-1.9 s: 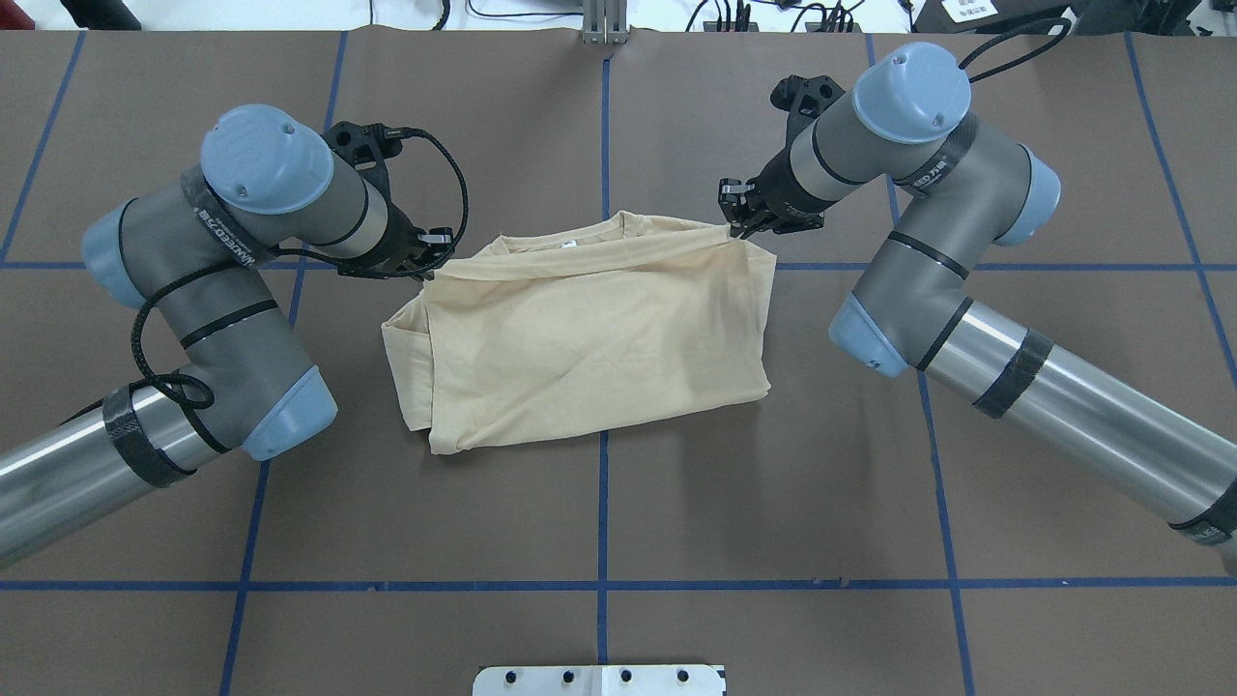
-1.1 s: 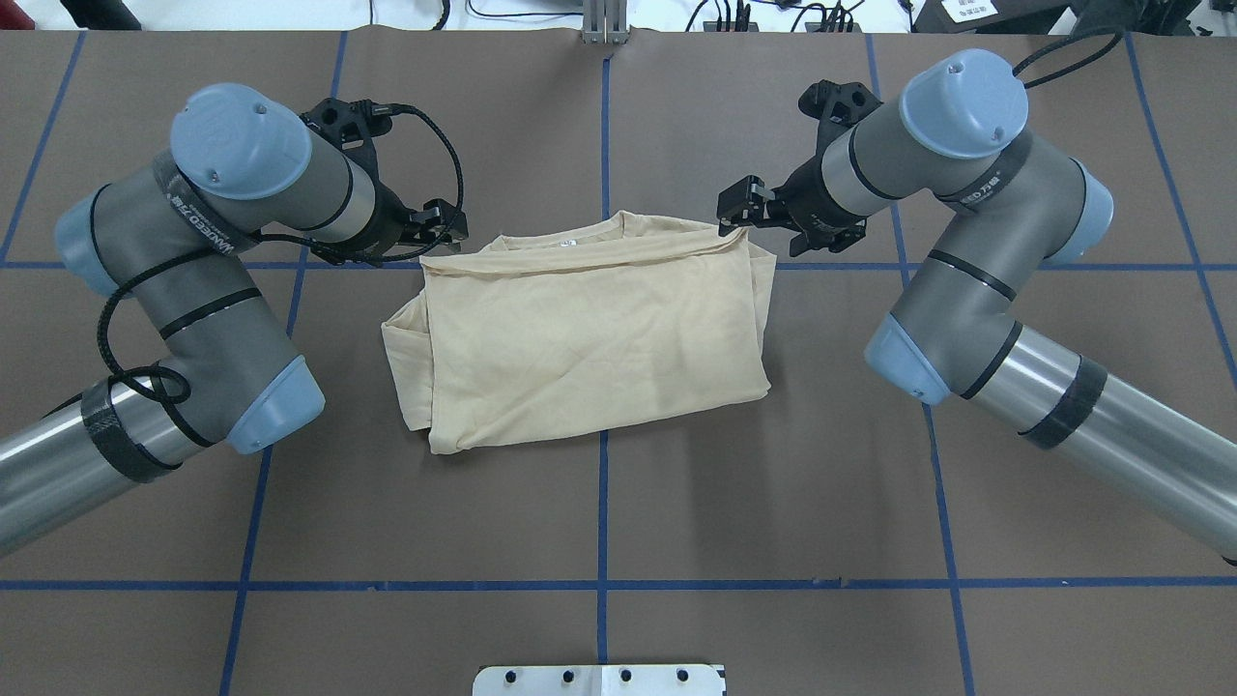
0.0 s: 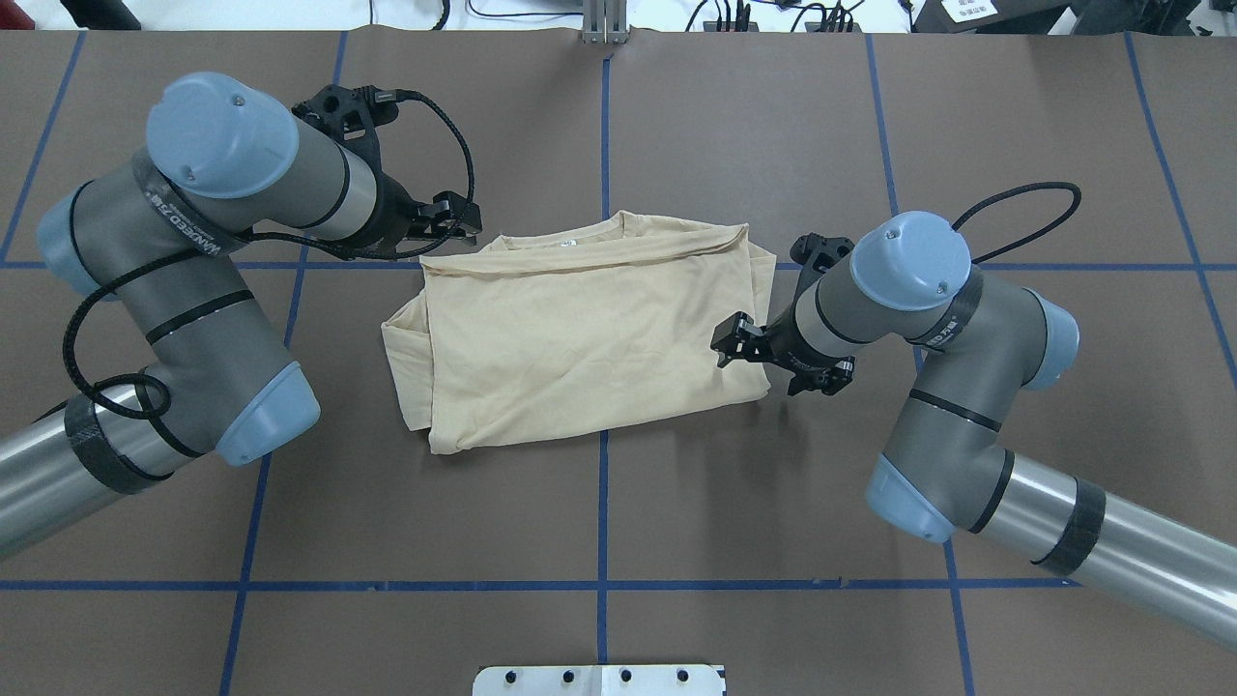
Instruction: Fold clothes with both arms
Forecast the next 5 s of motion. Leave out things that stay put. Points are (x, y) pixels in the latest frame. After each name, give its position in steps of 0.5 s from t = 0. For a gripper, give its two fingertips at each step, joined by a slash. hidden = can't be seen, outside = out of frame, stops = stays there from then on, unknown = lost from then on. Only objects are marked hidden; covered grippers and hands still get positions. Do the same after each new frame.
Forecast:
cream T-shirt: (586, 333) (586, 333) (586, 333) (617, 351) (689, 402) (745, 491) (763, 524) stops
robot's left gripper: (398, 251)/(470, 237) (398, 251)/(470, 237) (397, 251)/(470, 237) (398, 251)/(470, 237) (398, 250)/(471, 236) (398, 250)/(470, 236) (403, 254)/(476, 241) (469, 364)/(543, 353) (525, 518)/(596, 498) (541, 548)/(595, 531) (552, 539)/(583, 529)
robot's right gripper: (723, 361)/(787, 386) (721, 390)/(777, 410) (743, 399)/(751, 402) (777, 418)/(778, 419) (852, 507)/(853, 507) (878, 673)/(879, 673) outside (815, 542)/(893, 578) (820, 438)/(894, 476) (824, 421)/(898, 461) (825, 420)/(899, 460)

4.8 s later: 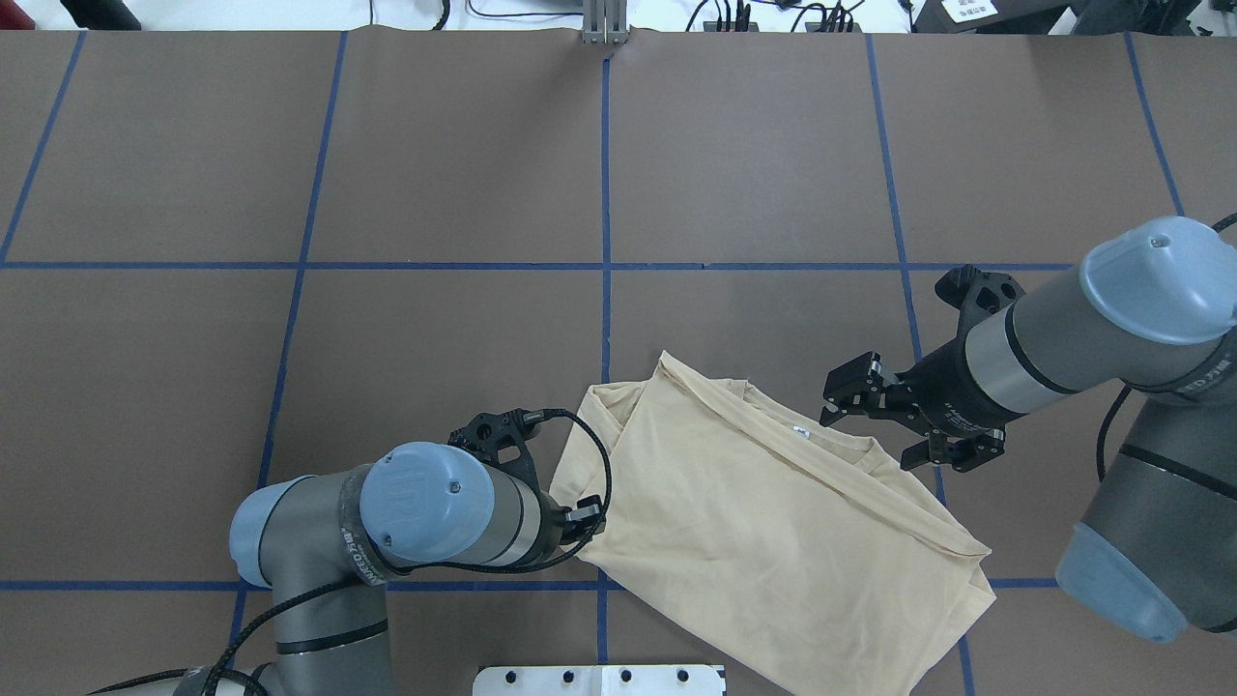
cream T-shirt: (763, 526) (763, 526) (737, 505) (709, 483) (678, 447) (645, 395) (622, 357) (608, 328) (599, 313) stops
robot's left gripper: (549, 543)/(588, 531) (564, 529)/(569, 528) (552, 490)/(554, 490) (517, 401)/(518, 400) (533, 311)/(534, 310) (541, 223)/(542, 222) (545, 178)/(546, 177) (513, 159)/(515, 158) (478, 140)/(510, 129) (453, 151)/(513, 136) (429, 176)/(488, 163)
robot's right gripper: (825, 420)/(898, 460) (826, 420)/(900, 460) (826, 420)/(899, 460) (827, 407)/(900, 448) (829, 385)/(901, 427) (825, 375)/(897, 418) (827, 367)/(898, 410) (826, 368)/(897, 410) (818, 365)/(889, 406) (765, 382)/(837, 417) (696, 444)/(774, 457)

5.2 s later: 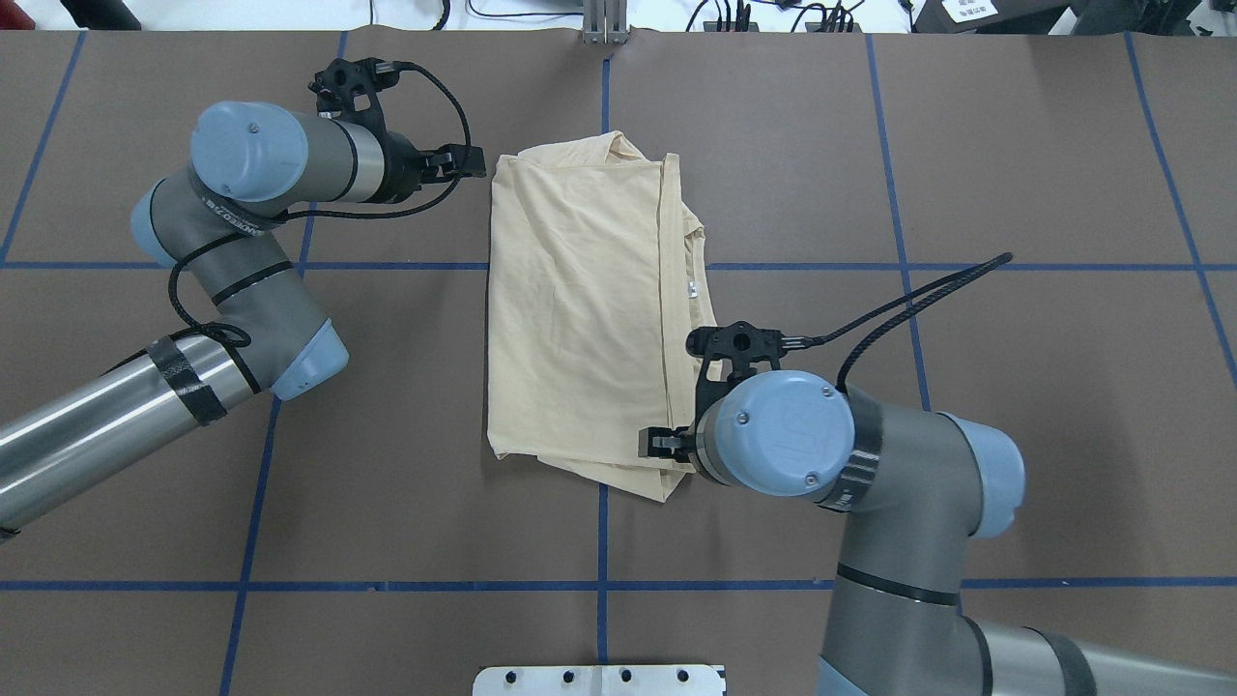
robot's right gripper: (669, 447)/(748, 450) (659, 441)/(734, 429) (657, 439)/(726, 424) (657, 445)/(726, 429) (667, 442)/(736, 427) (678, 435)/(747, 421) (698, 433)/(767, 420) (728, 432)/(798, 418) (724, 404)/(795, 389) (681, 378)/(751, 363) (682, 392)/(750, 377)

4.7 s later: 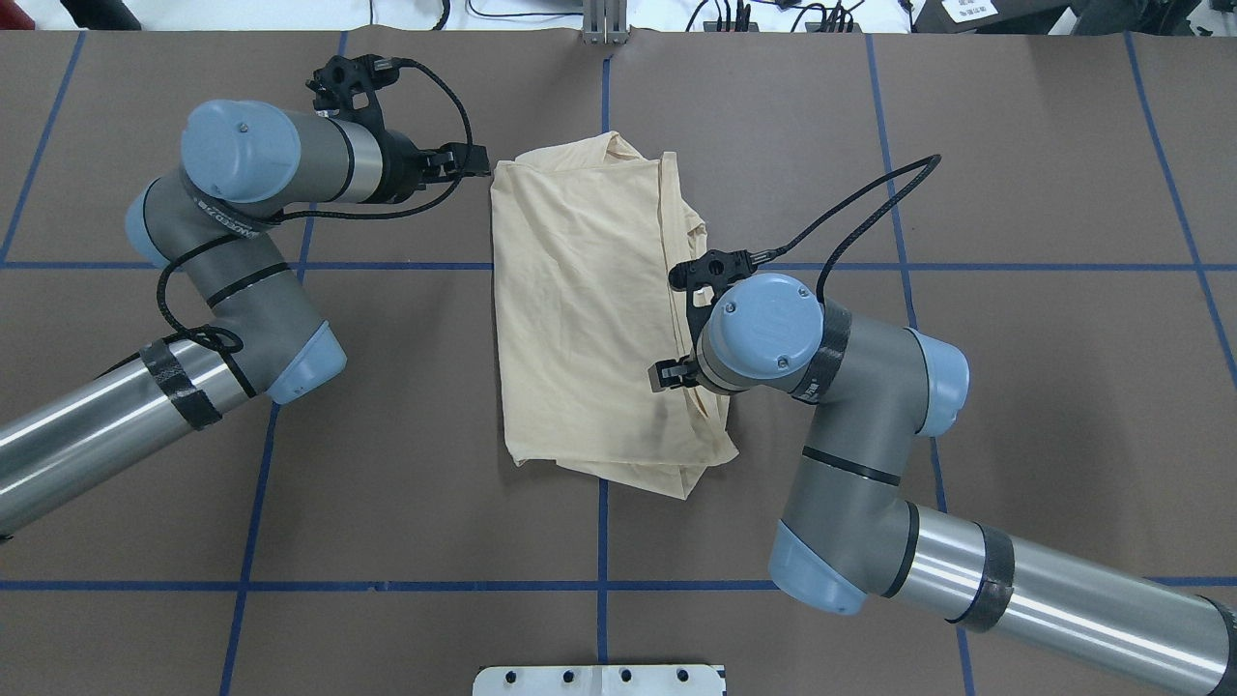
robot's left gripper: (427, 179)/(486, 167) (428, 179)/(488, 167) (429, 178)/(488, 166) (432, 179)/(491, 165) (435, 180)/(494, 166) (435, 183)/(495, 168) (439, 183)/(498, 168) (444, 170)/(505, 155) (445, 169)/(506, 154) (449, 166)/(510, 151) (453, 164)/(514, 149)
robot's right gripper: (677, 380)/(746, 365) (686, 399)/(753, 384) (690, 410)/(757, 394) (703, 404)/(770, 390) (725, 399)/(793, 385) (748, 396)/(816, 384) (738, 347)/(808, 337) (712, 316)/(781, 306) (685, 278)/(751, 271) stops

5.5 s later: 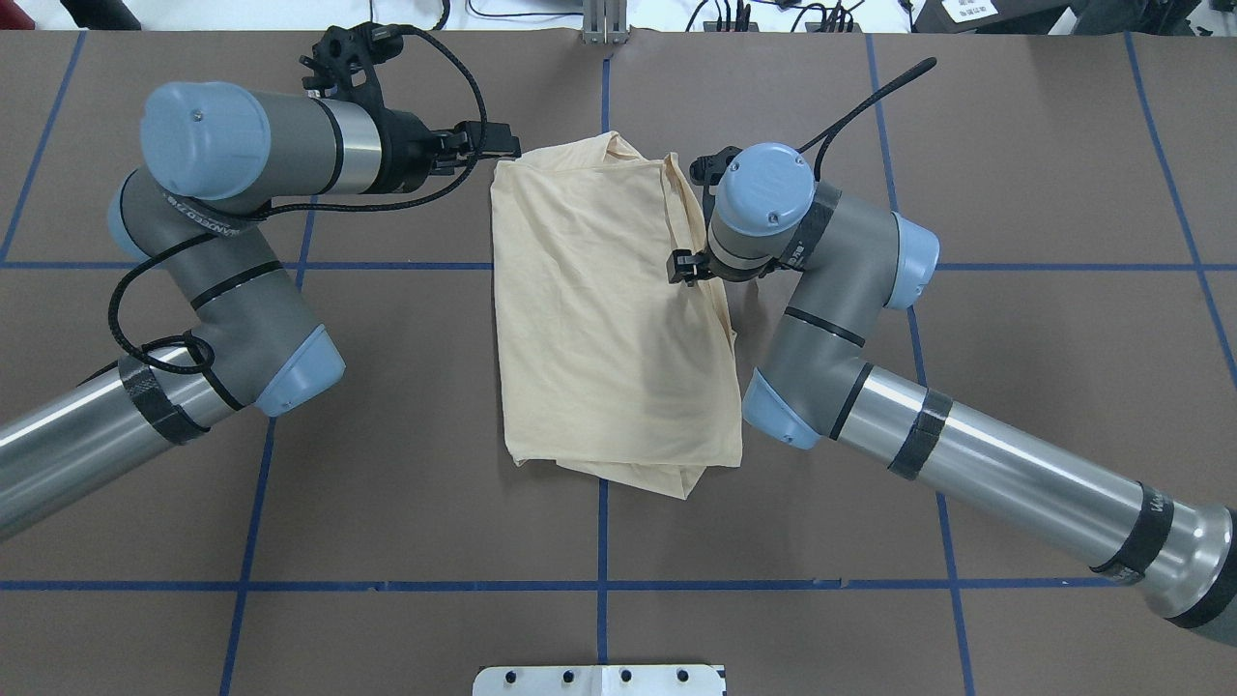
robot's left gripper: (455, 163)/(516, 147) (456, 162)/(518, 147) (457, 162)/(519, 147) (479, 218)/(540, 195) (505, 344)/(568, 318) (494, 398)/(558, 372) (498, 440)/(562, 412) (508, 447)/(556, 425) (511, 447)/(554, 428) (512, 448)/(551, 430) (528, 443)/(531, 441)
robot's right gripper: (692, 280)/(757, 271) (711, 268)/(775, 260) (725, 261)/(790, 253) (733, 273)/(801, 267) (743, 298)/(818, 296) stops

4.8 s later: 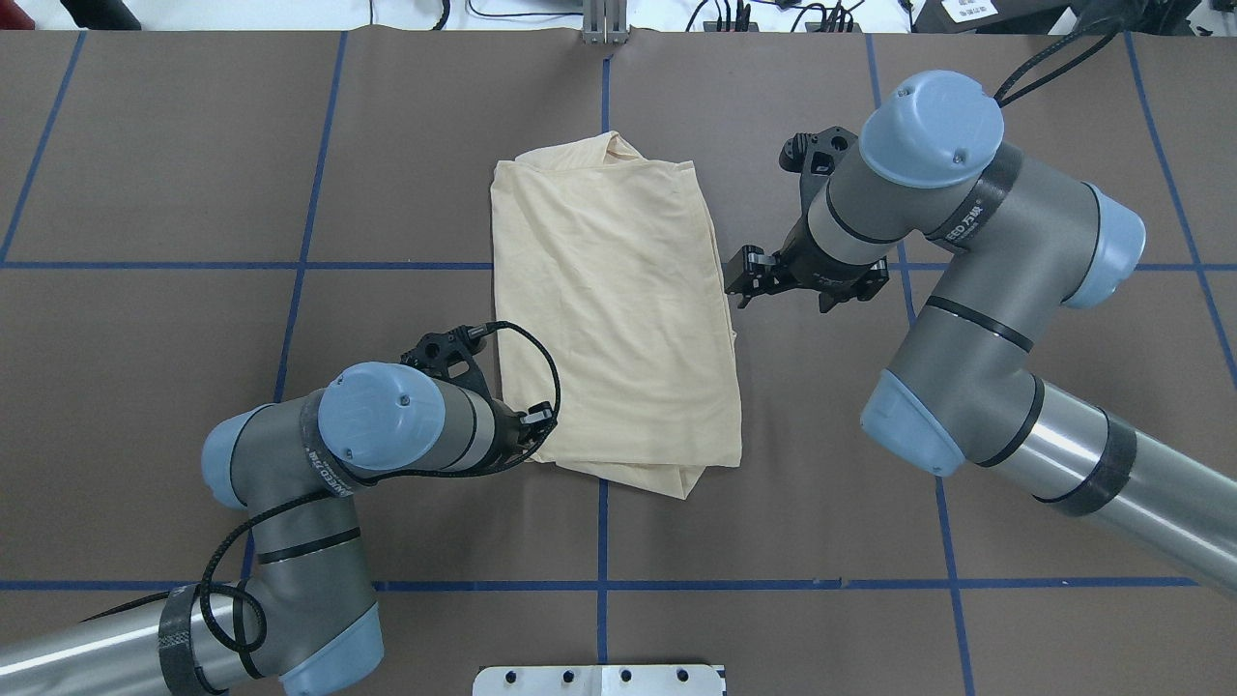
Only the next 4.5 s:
robot's right gripper: (742, 302)/(818, 305) (735, 310)/(811, 319) (708, 362)/(782, 383) (702, 406)/(771, 436) (694, 440)/(762, 469) (692, 457)/(760, 485) (692, 455)/(759, 482) (693, 454)/(756, 479) (703, 455)/(746, 474) (712, 454)/(737, 465)

